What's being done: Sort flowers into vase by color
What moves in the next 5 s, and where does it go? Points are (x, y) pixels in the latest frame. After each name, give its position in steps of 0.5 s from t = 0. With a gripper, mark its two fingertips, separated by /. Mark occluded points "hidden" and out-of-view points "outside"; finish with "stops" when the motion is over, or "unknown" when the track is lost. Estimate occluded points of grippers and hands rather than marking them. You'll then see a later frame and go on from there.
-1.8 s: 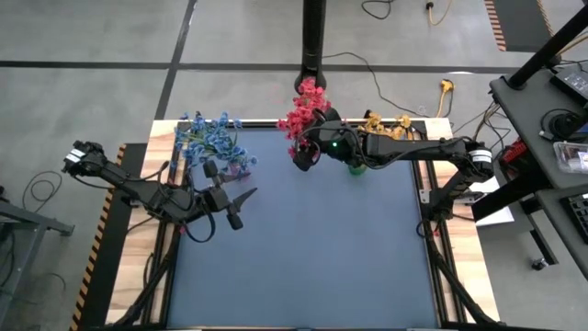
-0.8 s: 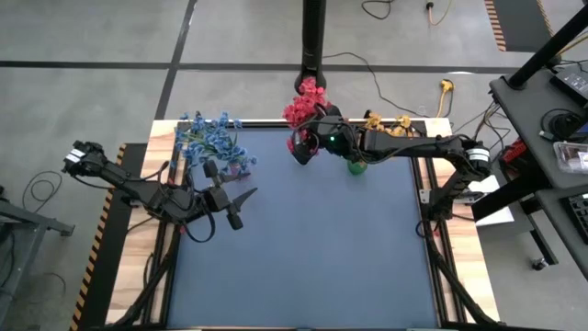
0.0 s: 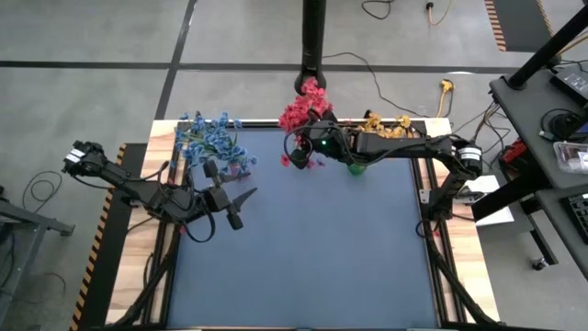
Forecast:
robot's left gripper: (251, 175)/(256, 187) (251, 175)/(256, 187) (251, 175)/(256, 187) (251, 175)/(256, 187) (251, 175)/(256, 187) (251, 175)/(256, 187) (251, 175)/(256, 187) (251, 175)/(256, 187) (251, 175)/(256, 187) (250, 179)/(255, 192) (203, 266)/(201, 281)
robot's right gripper: (296, 133)/(296, 132) (296, 133)/(300, 128) (296, 134)/(303, 124) (299, 126)/(300, 125) (300, 124)/(301, 124) (299, 130)/(299, 130) (299, 131)/(300, 129) (298, 135)/(305, 126) (299, 140)/(308, 127) (309, 147)/(318, 130) (351, 219)/(350, 200)

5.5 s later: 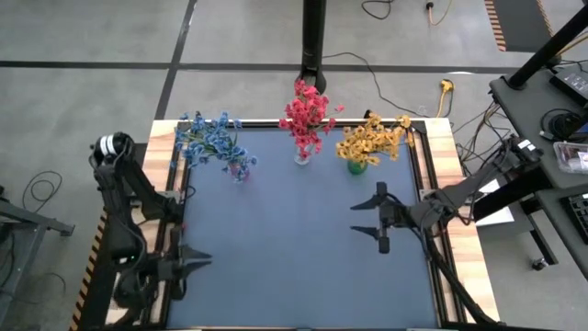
robot's left gripper: (211, 259)/(211, 263) (213, 233)/(213, 233) (210, 212)/(210, 212) (213, 201)/(213, 201) (216, 202)/(216, 202) (218, 206)/(218, 206) (220, 215)/(220, 215) stops
robot's right gripper: (351, 226)/(351, 210) (349, 209)/(349, 193) (359, 198)/(359, 184) (364, 195)/(365, 180) (367, 200)/(367, 186) (364, 190)/(366, 177) stops

